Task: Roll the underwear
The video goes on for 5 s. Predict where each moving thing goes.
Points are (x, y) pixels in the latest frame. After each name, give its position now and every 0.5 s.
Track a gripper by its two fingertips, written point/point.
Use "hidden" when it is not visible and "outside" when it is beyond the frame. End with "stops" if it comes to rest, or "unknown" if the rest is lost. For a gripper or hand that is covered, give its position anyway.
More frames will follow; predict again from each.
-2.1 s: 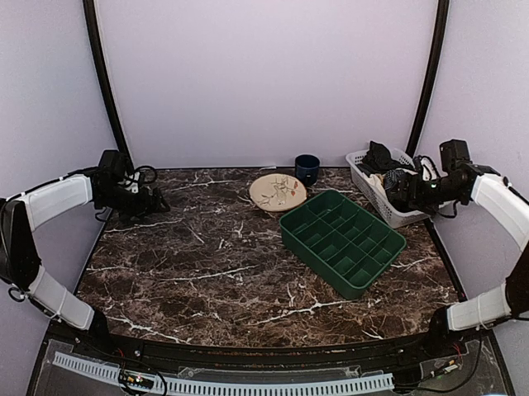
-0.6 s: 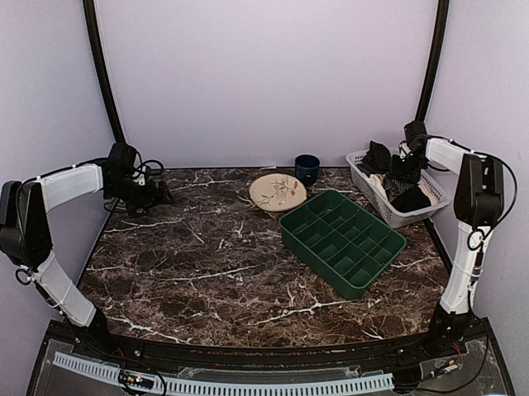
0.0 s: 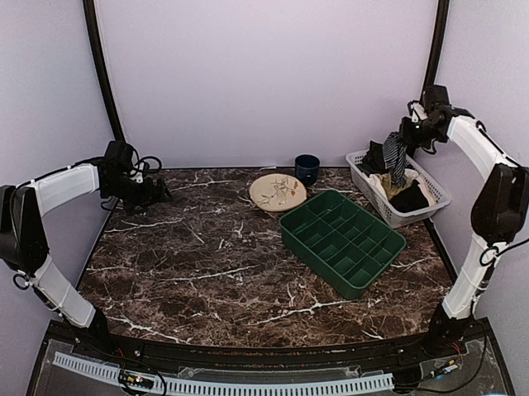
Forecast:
navy striped underwear: (395, 158) (322, 132) (234, 204) (253, 238) (270, 237) (243, 249) (229, 285) (229, 286) (231, 284) (240, 277) (243, 276)
green divided organizer tray: (342, 241) (342, 241) (342, 241) (347, 240) (360, 238) stops
robot's left gripper: (148, 209)/(173, 199) (143, 208)/(168, 198) (136, 214)/(161, 204) (133, 217)/(159, 208) (134, 221)/(160, 212) (132, 218)/(158, 209) (140, 229)/(163, 221) (148, 240)/(169, 231) (148, 240)/(168, 232) (197, 270)/(215, 270) (227, 276)/(243, 276)
robot's right gripper: (397, 139)/(398, 139) (319, 96)/(320, 96) (228, 191)/(229, 191) (252, 223)/(252, 223) (302, 233)/(303, 233) (224, 197)/(225, 197) (257, 230)/(270, 233) (232, 279)/(245, 271) (236, 276)/(240, 274) (257, 254)/(257, 253) (256, 260)/(257, 259)

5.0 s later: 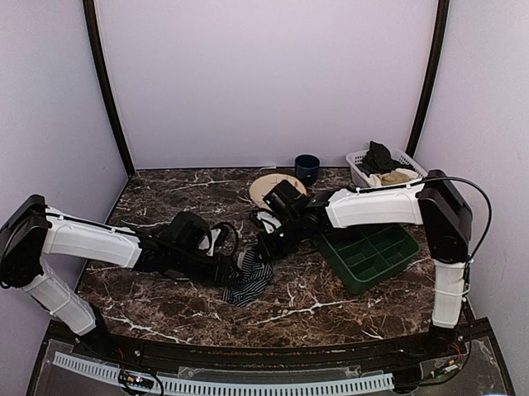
navy striped underwear: (243, 276) (239, 249) (230, 197) (220, 214) (210, 255) (219, 275) (223, 284) (221, 282) (218, 276) (220, 270) (225, 281)
robot's left gripper: (227, 276)/(243, 276) (235, 270)/(236, 270) (174, 190)/(175, 190) (158, 189)/(159, 189) (134, 206)/(135, 206) (160, 202)/(180, 209) (177, 264)/(189, 267) (180, 282)/(187, 283) (200, 234)/(210, 237) (192, 231)/(207, 233) (185, 233)/(202, 232)
robot's right gripper: (256, 260)/(257, 259) (262, 254)/(262, 254) (278, 180)/(279, 180) (269, 186)/(270, 186) (251, 254)/(251, 253) (257, 230)/(273, 224) (259, 258)/(268, 255) (270, 281)/(273, 279) (234, 316)/(237, 313) (248, 273)/(252, 271) (253, 315)/(256, 313)

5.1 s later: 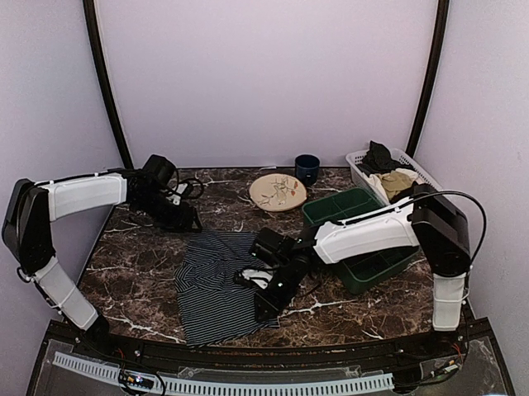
robot's left gripper: (185, 230)/(202, 230) (187, 217)/(200, 214) (188, 220)/(201, 218) (185, 216)/(198, 213) (185, 217)/(196, 214) (188, 225)/(197, 223) (190, 225)/(198, 226) (197, 227)/(203, 230) (195, 219)/(204, 224) (196, 219)/(204, 224) (195, 223)/(200, 227)
robot's right gripper: (257, 319)/(261, 315) (261, 211)/(272, 208) (263, 237)/(274, 234) (256, 234)/(265, 232) (258, 234)/(258, 234) (259, 233)/(260, 233) (258, 229)/(259, 229) (261, 231)/(262, 230) (264, 231)/(270, 229) stops

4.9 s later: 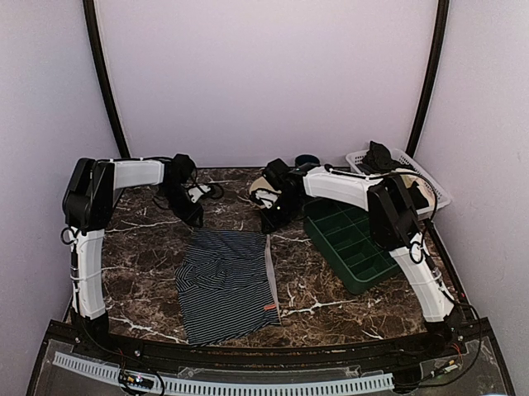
navy striped underwear: (227, 283) (227, 283) (228, 282) (229, 275) (230, 251) (229, 260) (229, 262) (230, 264) (230, 266) stops
robot's left gripper: (195, 222)/(201, 227) (194, 224)/(199, 227) (196, 227)/(200, 229) (200, 212)/(201, 212) (194, 203)/(194, 204) (189, 251)/(190, 251) (193, 245)/(193, 245) (186, 237)/(187, 237) (187, 272)/(188, 272) (192, 277)/(197, 277) (195, 267)/(202, 266)
robot's right gripper: (264, 232)/(269, 230) (267, 231)/(267, 231) (266, 229)/(266, 229) (270, 225)/(270, 224) (266, 197)/(267, 197) (264, 264)/(264, 263) (268, 236)/(269, 236) (271, 233)/(271, 233) (273, 263)/(274, 263) (273, 270)/(277, 267) (266, 253)/(270, 252)

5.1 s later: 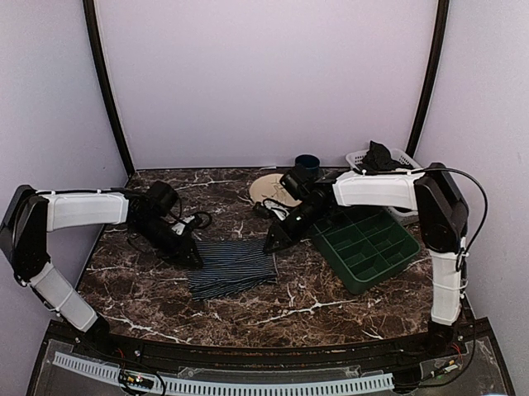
robot's left gripper: (196, 266)/(202, 266) (201, 295)/(205, 295) (199, 267)/(208, 270) (199, 274)/(204, 283) (203, 288)/(206, 297) (200, 289)/(201, 291) (203, 291)/(203, 292) (199, 301)/(199, 303) (185, 237)/(200, 255) (208, 248)/(224, 245) (191, 256)/(202, 250)
robot's right gripper: (265, 253)/(268, 251) (271, 280)/(273, 279) (273, 278)/(276, 276) (275, 282)/(278, 280) (276, 281)/(279, 280) (277, 281)/(279, 280) (277, 281)/(279, 280) (277, 281)/(279, 279) (268, 257)/(274, 256) (259, 251)/(266, 252) (259, 256)/(265, 257)

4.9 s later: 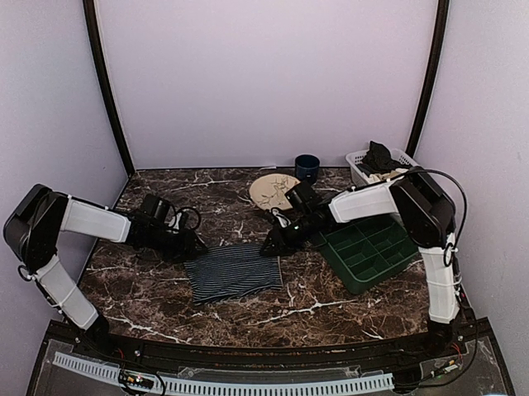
robot's left gripper: (194, 256)/(205, 250) (172, 237)/(192, 237) (167, 231)/(184, 247) (160, 229)/(175, 250) (182, 268)/(185, 289) (193, 297)/(191, 313) (193, 302)/(193, 308) (196, 300)/(196, 301) (188, 297)/(188, 299) (183, 280)/(183, 281) (189, 264)/(189, 265)
robot's right gripper: (261, 255)/(267, 256) (260, 242)/(270, 239) (265, 302)/(268, 288) (264, 301)/(266, 292) (263, 294)/(263, 294) (263, 294)/(263, 294) (265, 295)/(265, 294) (268, 298)/(268, 298) (271, 303)/(271, 302) (266, 284)/(266, 283) (268, 265)/(268, 264)

